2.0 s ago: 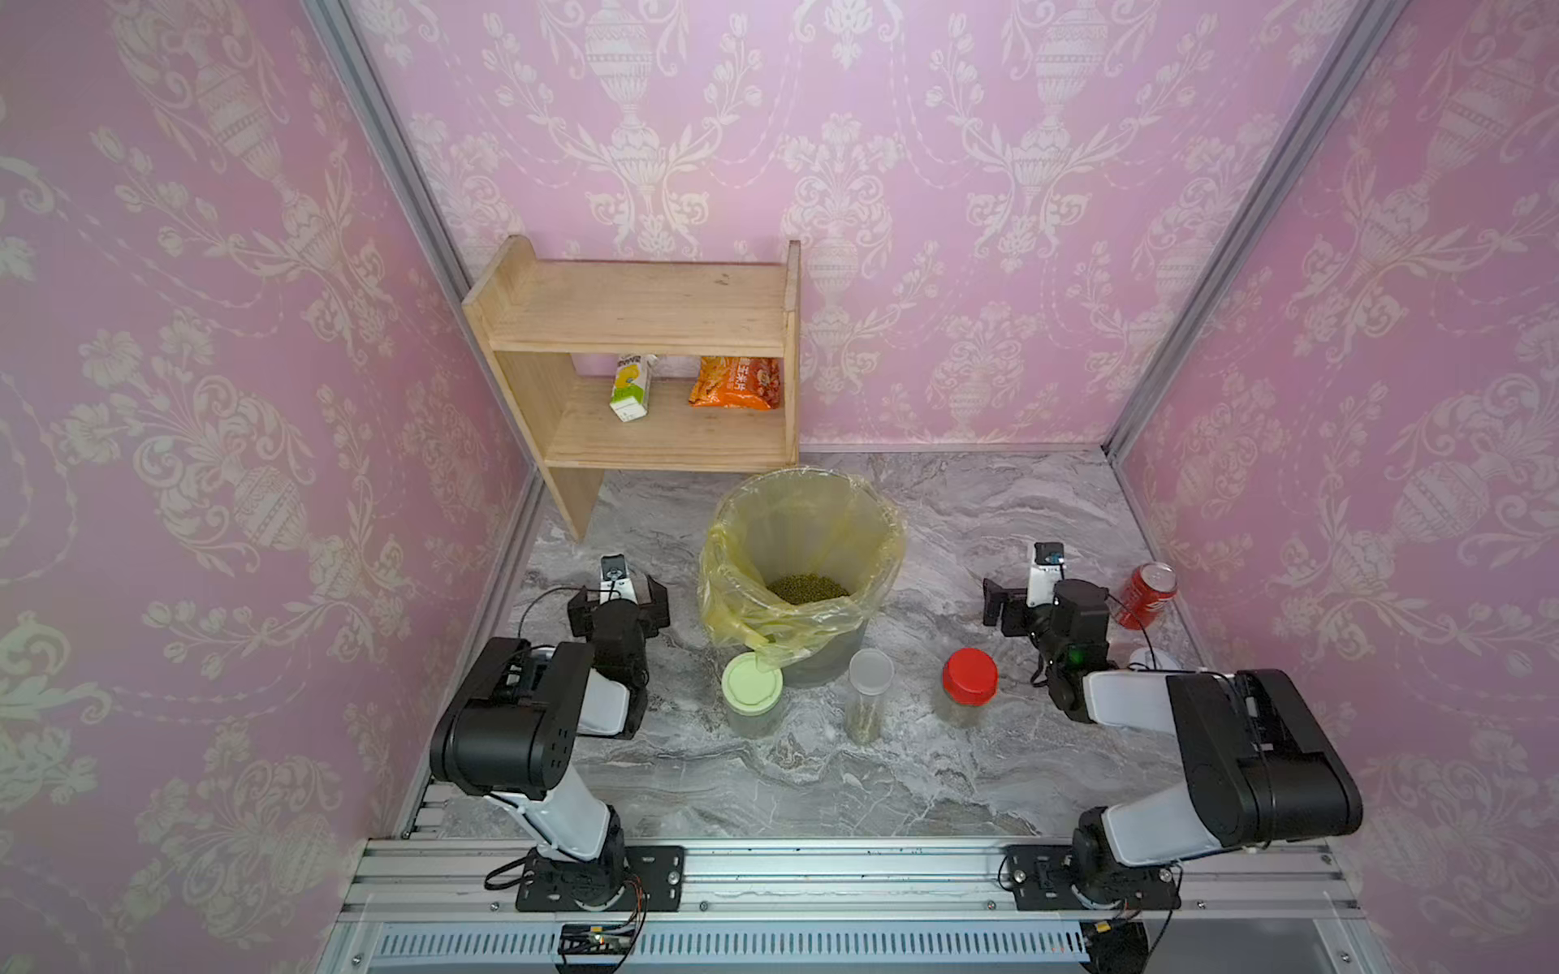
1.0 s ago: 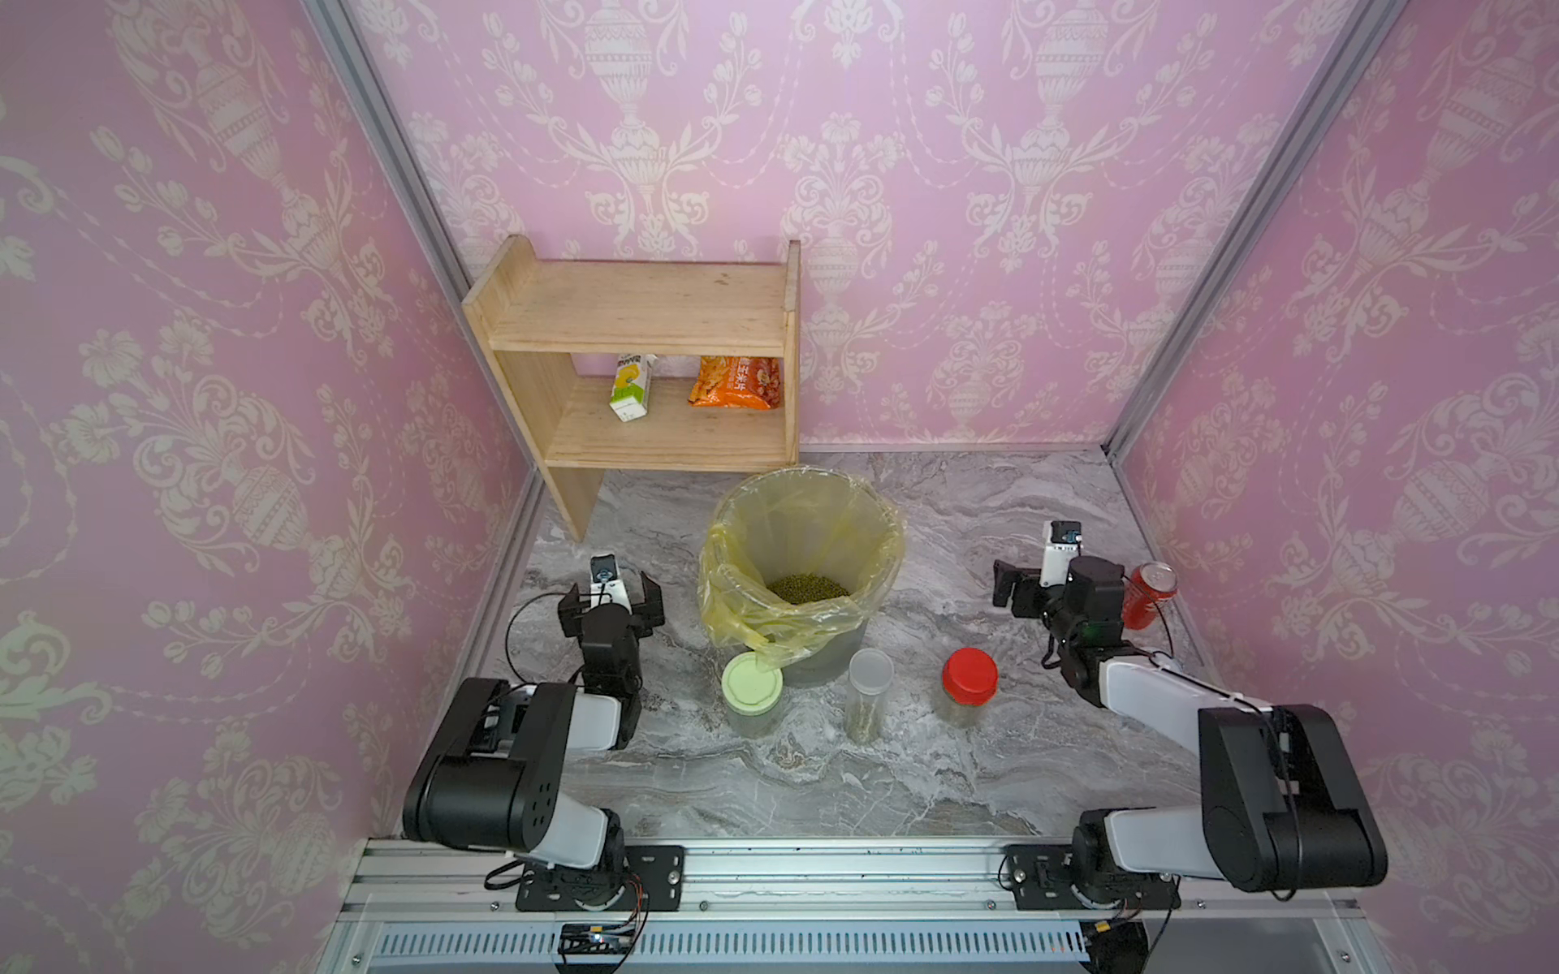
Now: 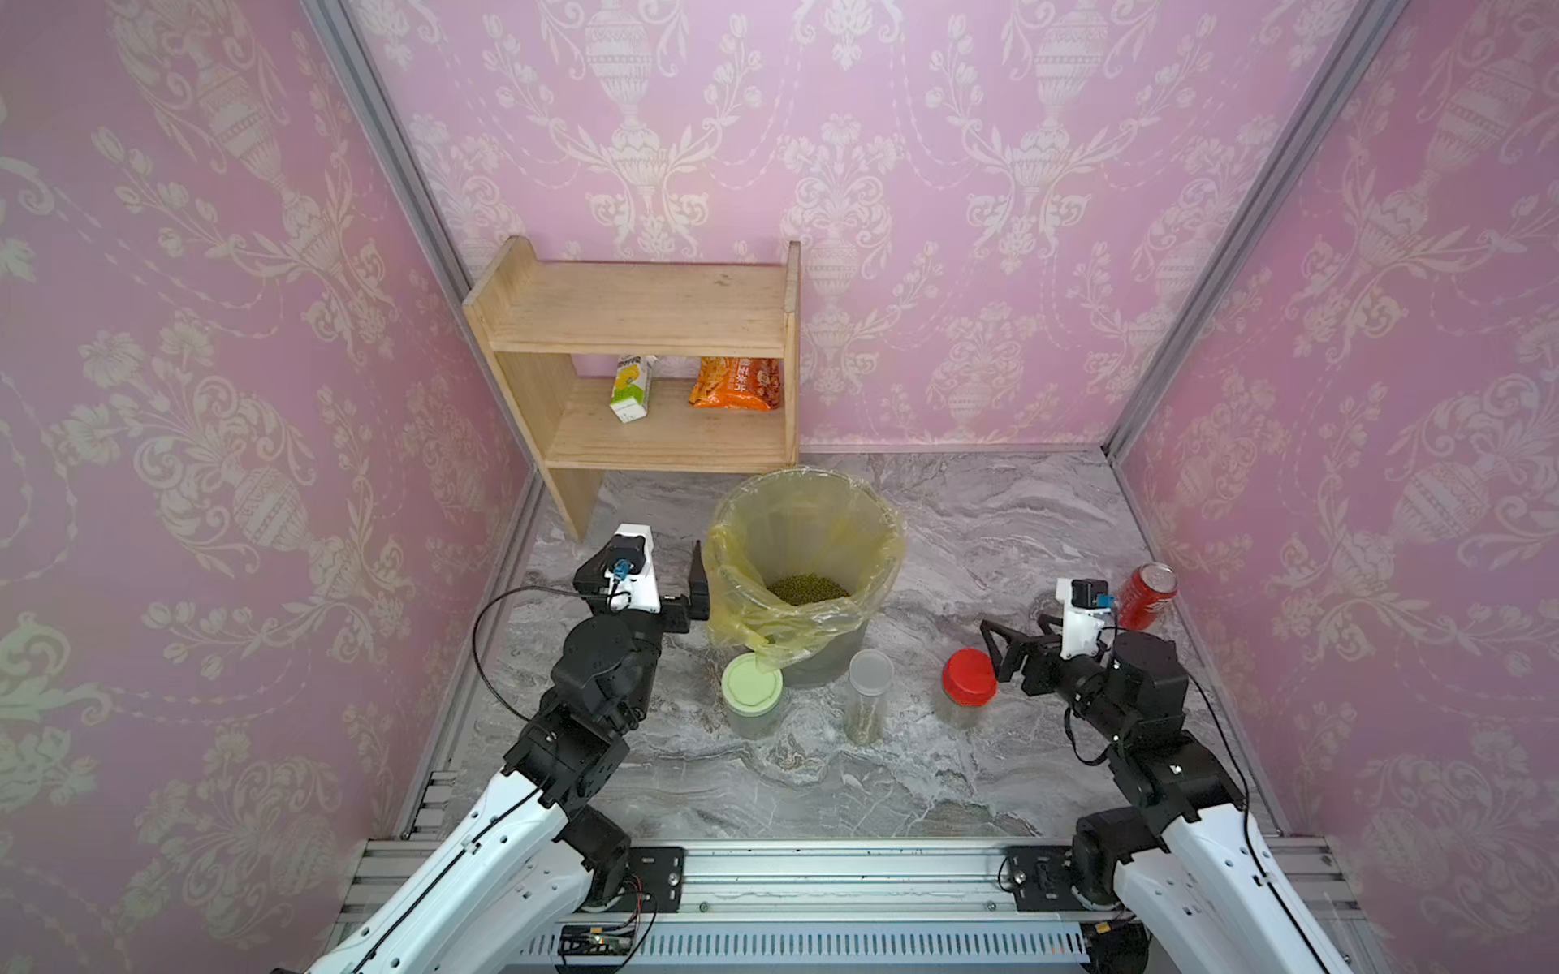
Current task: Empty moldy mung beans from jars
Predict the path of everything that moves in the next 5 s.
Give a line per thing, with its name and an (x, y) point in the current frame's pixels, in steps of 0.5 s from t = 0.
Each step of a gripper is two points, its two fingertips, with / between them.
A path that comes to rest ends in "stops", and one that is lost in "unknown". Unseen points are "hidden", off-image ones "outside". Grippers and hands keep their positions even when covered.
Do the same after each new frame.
clear jar: (962, 694) (962, 694) (962, 694) (962, 694) (962, 694) (962, 693) (964, 675) (963, 608) (961, 527) (928, 504) (899, 500)
red lid: (970, 674) (970, 674) (970, 674) (970, 674) (970, 674) (970, 674) (973, 658) (982, 590) (989, 509) (960, 483) (932, 477)
robot's left gripper: (620, 538)/(698, 543) (650, 521)/(727, 535) (652, 529)/(727, 543) (655, 532)/(730, 546) (655, 535)/(729, 548) (654, 535)/(729, 549) (658, 536)/(732, 550) (686, 528)/(756, 549) (732, 514)/(795, 545) (797, 487)/(848, 533) (852, 480)/(885, 540)
robot's right gripper: (982, 623)/(1036, 618) (963, 673)/(1012, 662) (954, 679)/(1007, 666) (946, 677)/(1000, 665) (938, 674)/(989, 662) (942, 678)/(989, 669) (945, 672)/(991, 666) (948, 588)/(997, 584) (956, 509)/(1004, 505) (910, 480)/(946, 479) (892, 466)/(921, 469)

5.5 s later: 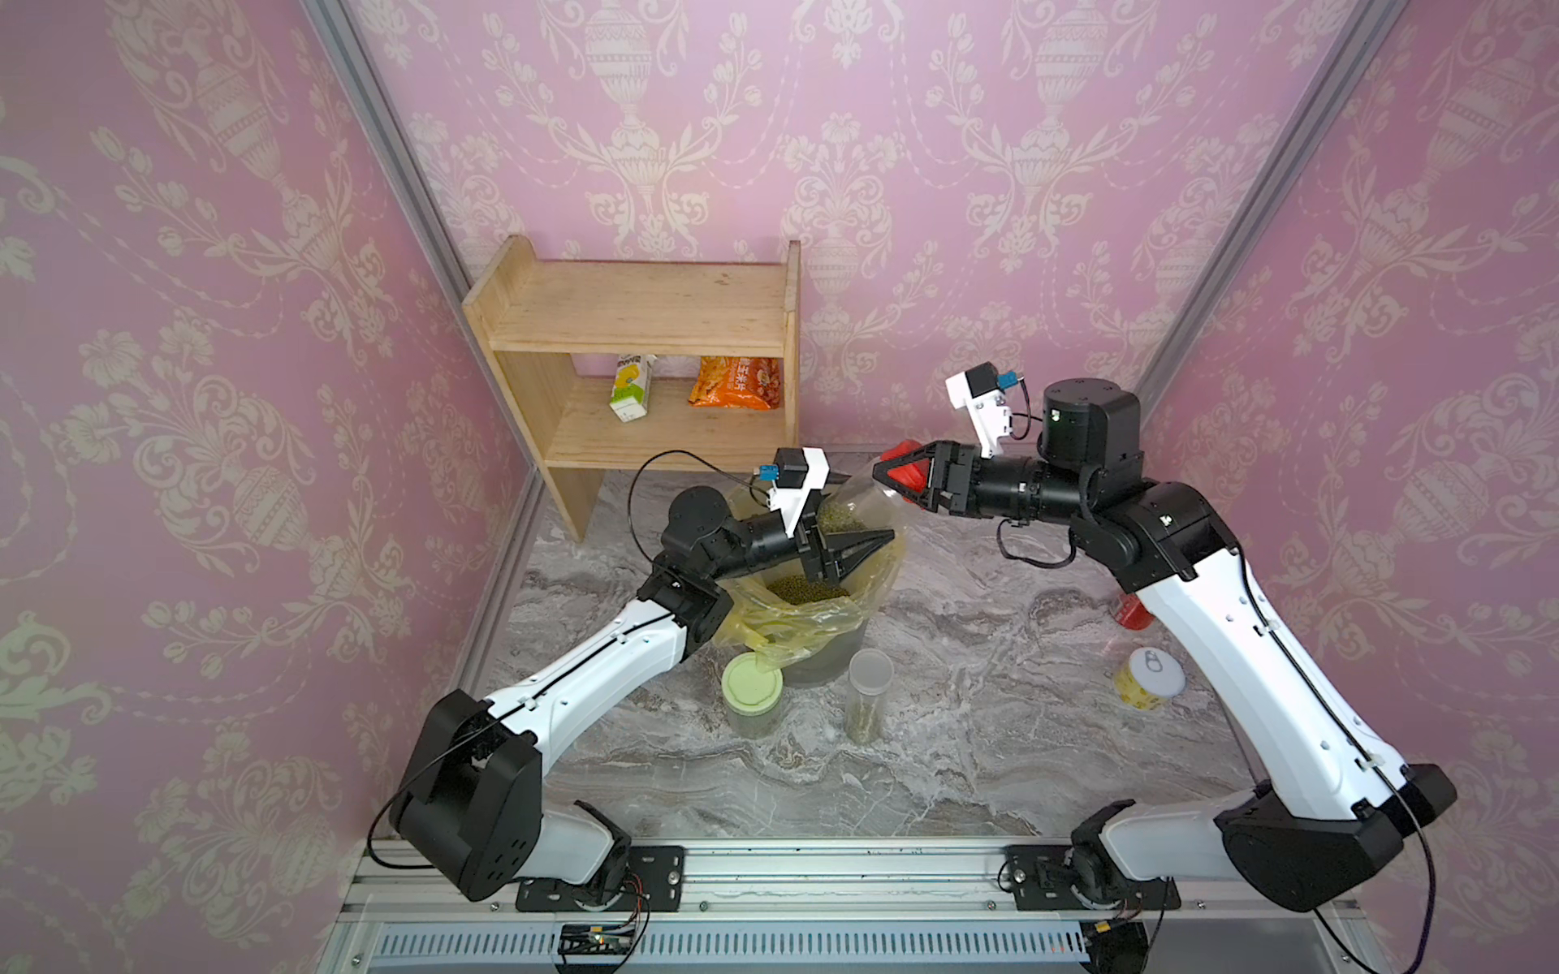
clear jar: (870, 497) (868, 495) (866, 491) (864, 485) (861, 480) (857, 475) (852, 473) (848, 470) (841, 468) stops
red lid: (904, 470) (902, 466) (899, 463) (896, 458) (894, 453) (892, 448) (886, 445) (884, 441) (879, 439) stops
robot's left gripper: (870, 482)/(891, 531) (870, 481)/(889, 529) (869, 479)/(889, 526) (865, 477)/(885, 522) (864, 477)/(885, 522) (849, 465)/(877, 506) (847, 465)/(876, 505) (845, 468)/(871, 502) (839, 466)/(855, 499) (839, 461)/(845, 498) (841, 465)/(840, 502)
robot's right gripper: (875, 470)/(901, 476) (873, 466)/(899, 473) (873, 461)/(898, 470) (869, 456)/(895, 467) (867, 447)/(902, 460) (882, 446)/(918, 457) (867, 438)/(894, 448) (863, 435)/(887, 441) (858, 434)/(877, 432) (852, 444)/(869, 429) (850, 455)/(868, 433)

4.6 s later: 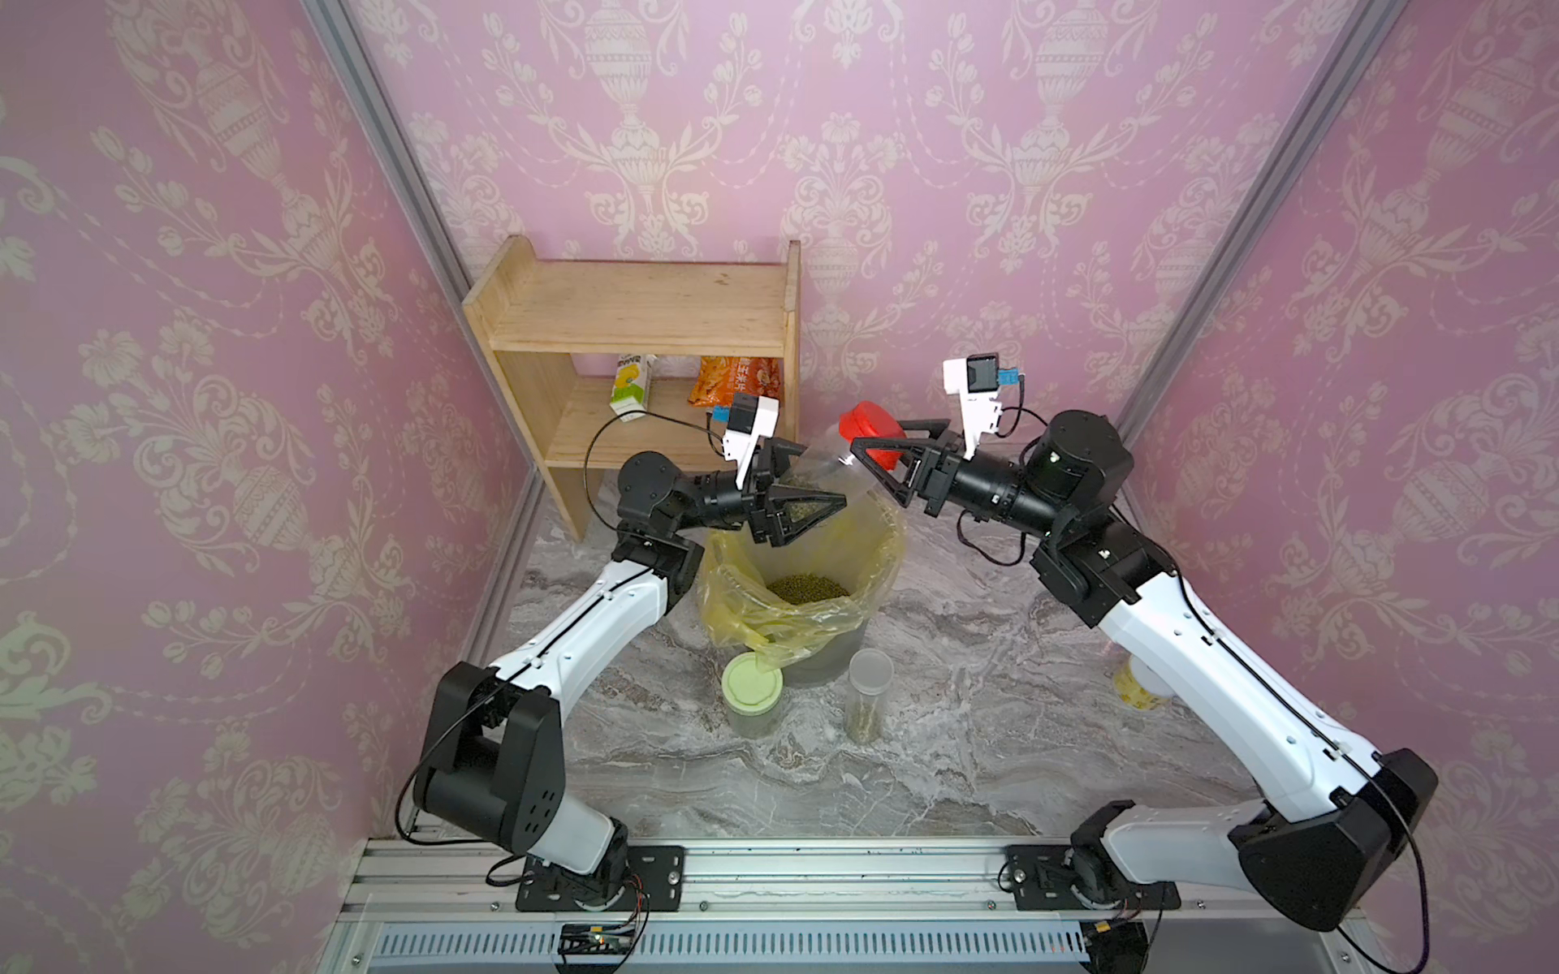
red lid: (870, 436) (871, 441) (876, 439) (873, 430) (866, 423) (867, 423) (872, 430) (875, 435) (884, 430) (941, 432) (994, 567)
robot's left gripper: (840, 462)/(843, 499) (841, 465)/(840, 502) (838, 467)/(843, 499) (831, 462)/(843, 491) (823, 459)/(840, 488) (825, 460)/(842, 489) (833, 465)/(849, 495) (834, 466)/(850, 497) (835, 467)/(852, 498) (837, 476)/(854, 506) (808, 482)/(840, 508)
robot's right gripper: (851, 446)/(869, 430) (852, 456)/(869, 433) (847, 470)/(871, 435) (843, 461)/(871, 436) (845, 454)/(877, 435) (846, 448)/(878, 430) (845, 437)/(875, 422) (846, 426)/(872, 416) (855, 422)/(875, 416) (916, 406)/(936, 406) (980, 571)/(1017, 579)

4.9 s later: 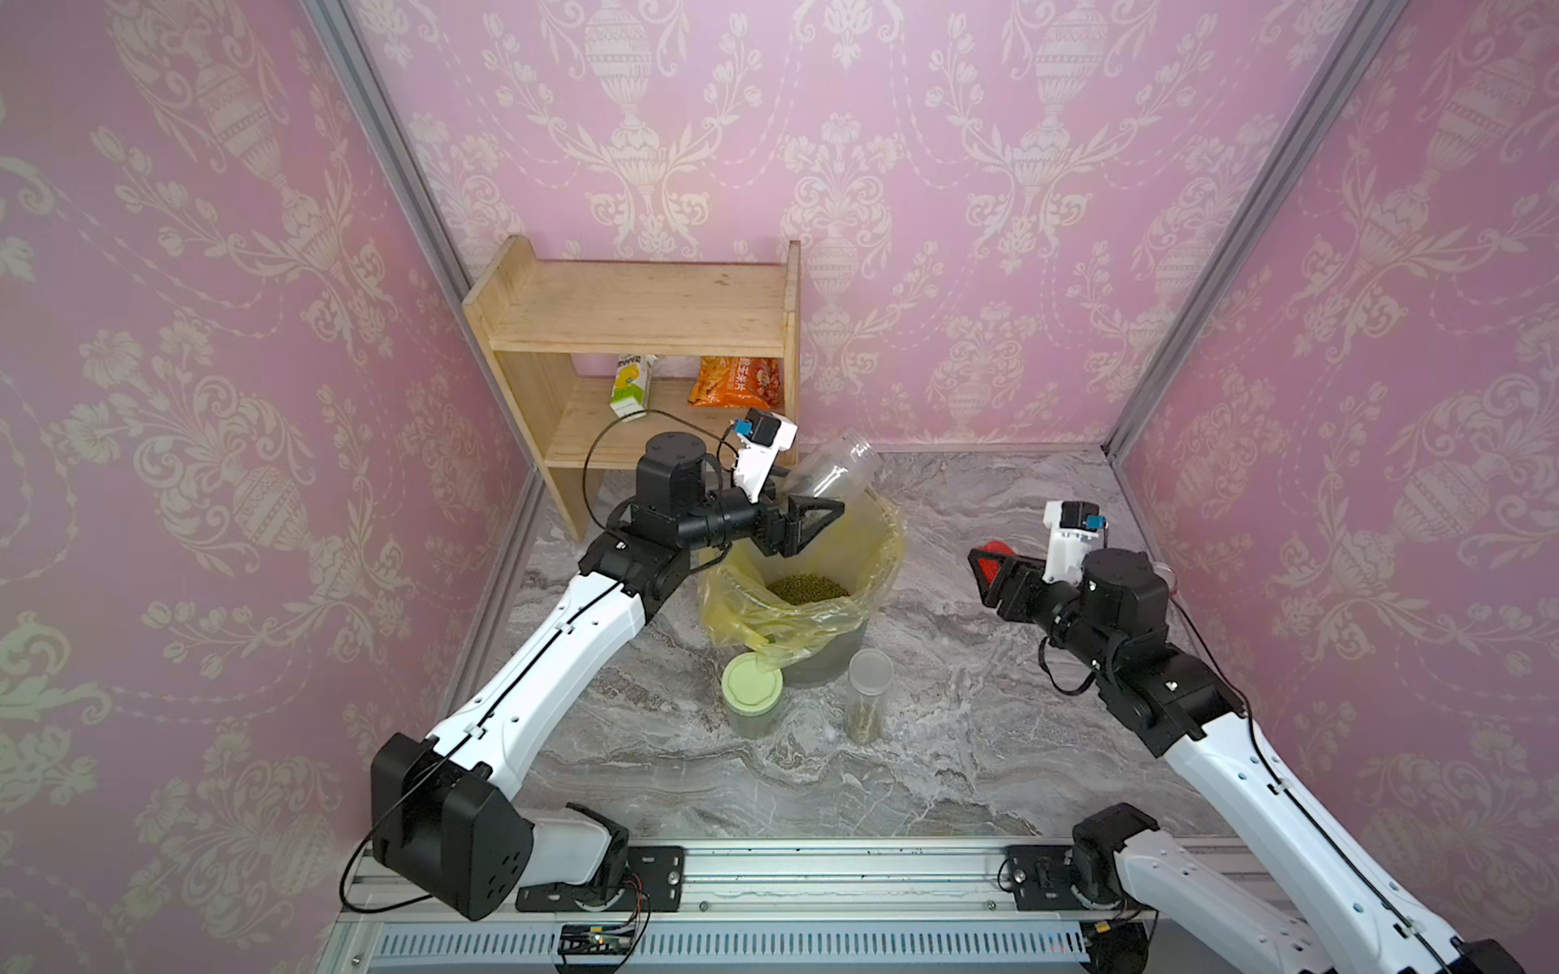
clear jar: (828, 482) (822, 498) (803, 515) stops
red lid: (994, 567) hidden (1011, 662) stops
robot's left gripper: (811, 481)/(841, 507) (799, 500)/(834, 524) (781, 523)/(820, 548) (747, 511)/(792, 534) (748, 522)/(793, 552) (739, 520)/(783, 554) (732, 513)/(778, 547) (739, 513)/(785, 548) (760, 511)/(804, 547) stops
robot's right gripper: (972, 553)/(1008, 559) (1003, 633)/(1044, 648) (978, 629)/(1036, 652) (982, 606)/(1041, 629) (984, 602)/(1045, 623) (980, 604)/(1040, 624) (972, 603)/(1032, 621) (970, 595)/(1030, 613) stops

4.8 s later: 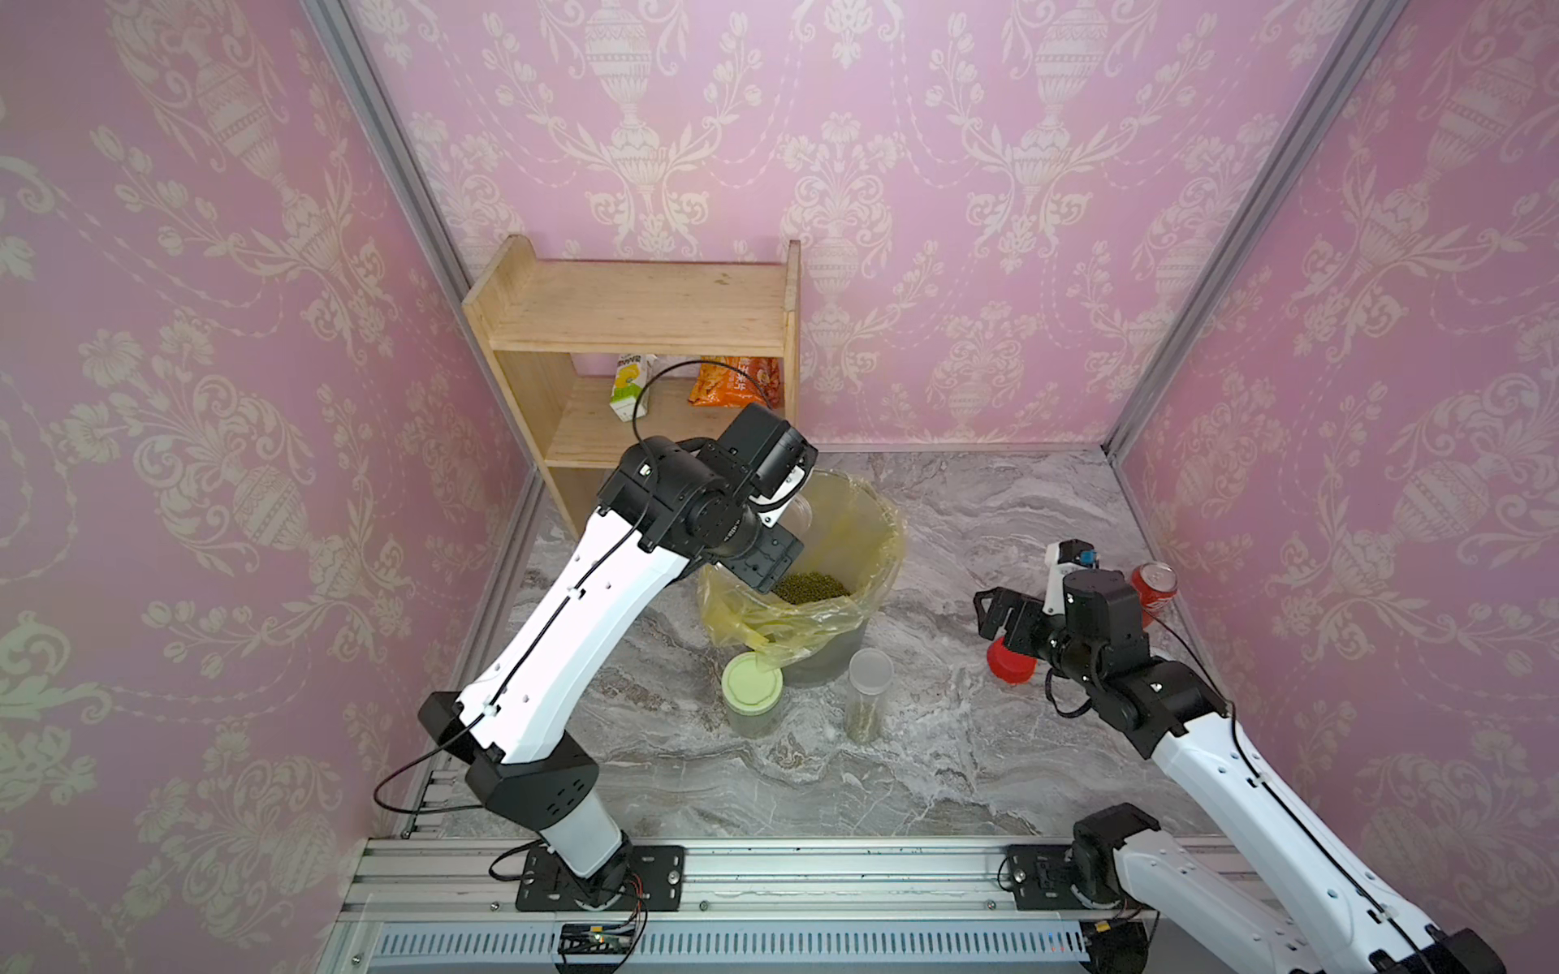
clear jar: (779, 531) (805, 503) (801, 505) (803, 537) (793, 539) (824, 519) (883, 509) (918, 514) (928, 519) (929, 517) (943, 518)
robot's left gripper: (730, 526)/(777, 562) (794, 512)/(840, 544) (741, 494)/(788, 530) (758, 521)/(800, 559) (735, 527)/(779, 565) (768, 502)/(815, 537) (855, 505)/(902, 542) (881, 510)/(929, 546) (890, 519)/(937, 556) (889, 517)/(935, 554) (881, 520)/(939, 570)
robot's right gripper: (975, 596)/(1034, 613) (971, 568)/(1010, 589) (972, 557)/(1004, 580) (977, 556)/(1014, 580) (969, 555)/(1009, 580) (972, 548)/(1007, 572) (930, 522)/(946, 541) (928, 493)/(941, 514) stops

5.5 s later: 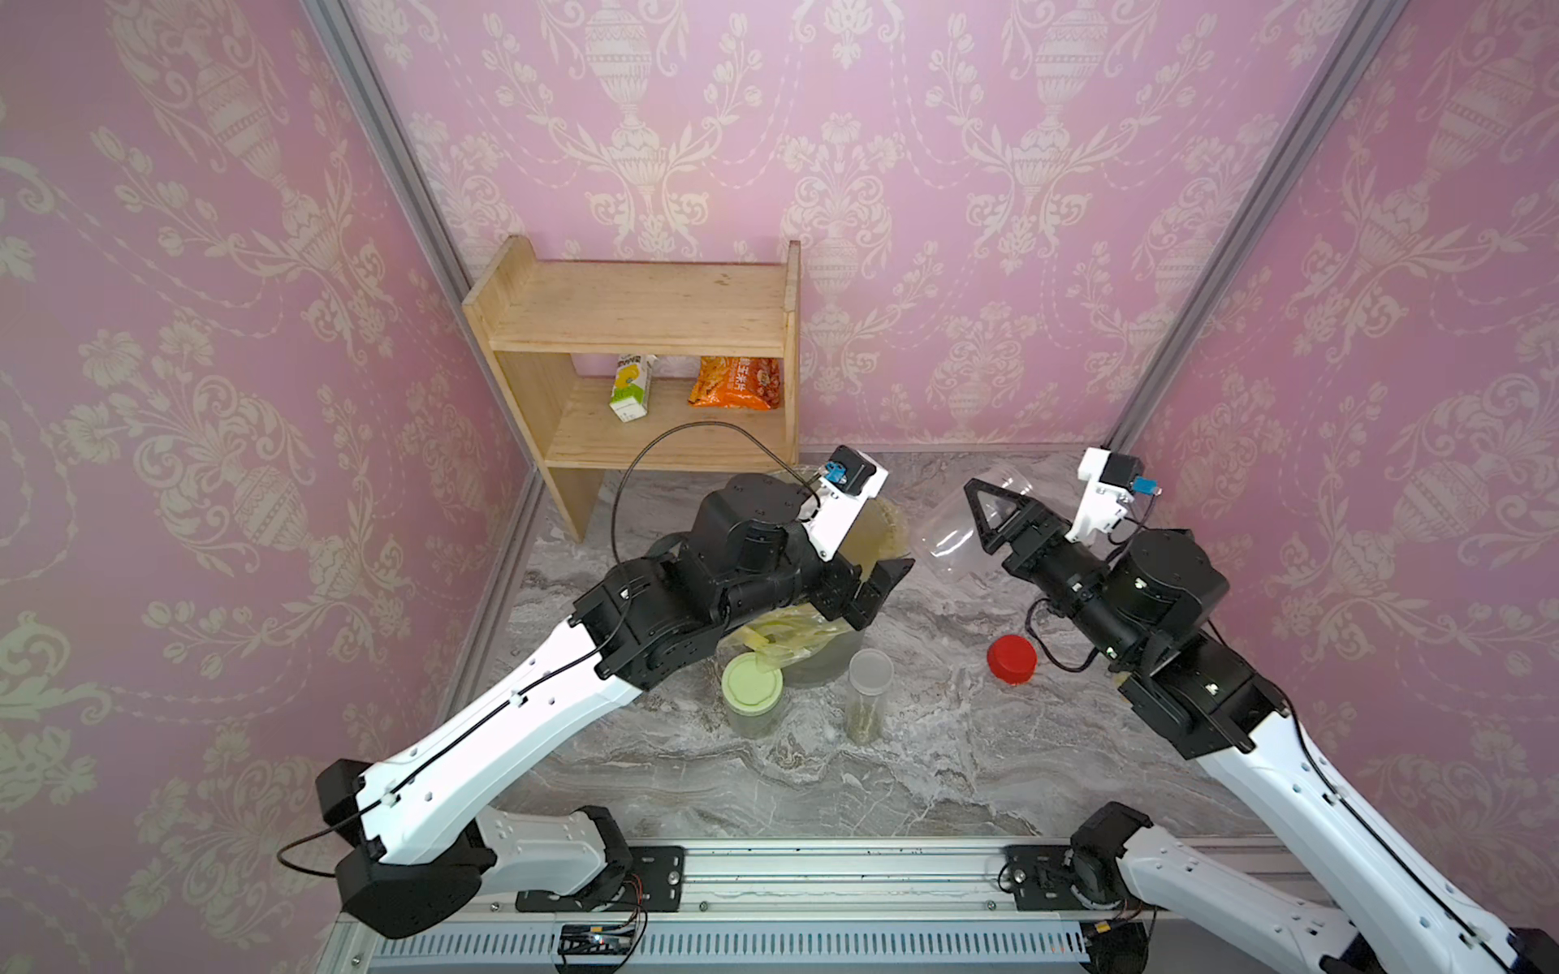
clear jar: (982, 516) (1069, 536) hidden hidden hidden hidden hidden hidden hidden hidden hidden
robot's left gripper: (844, 507)/(908, 563) (775, 540)/(837, 602) (763, 557)/(823, 618) (746, 558)/(810, 618) stops
robot's right gripper: (971, 482)/(998, 498) (996, 549)/(1053, 549) (975, 593)/(1026, 595) (945, 572)/(992, 576) (941, 554)/(987, 559) (947, 560)/(993, 568) (935, 565)/(981, 573) (937, 564)/(983, 575) (933, 566)/(982, 577) (928, 580)/(985, 589) (932, 571)/(994, 583)

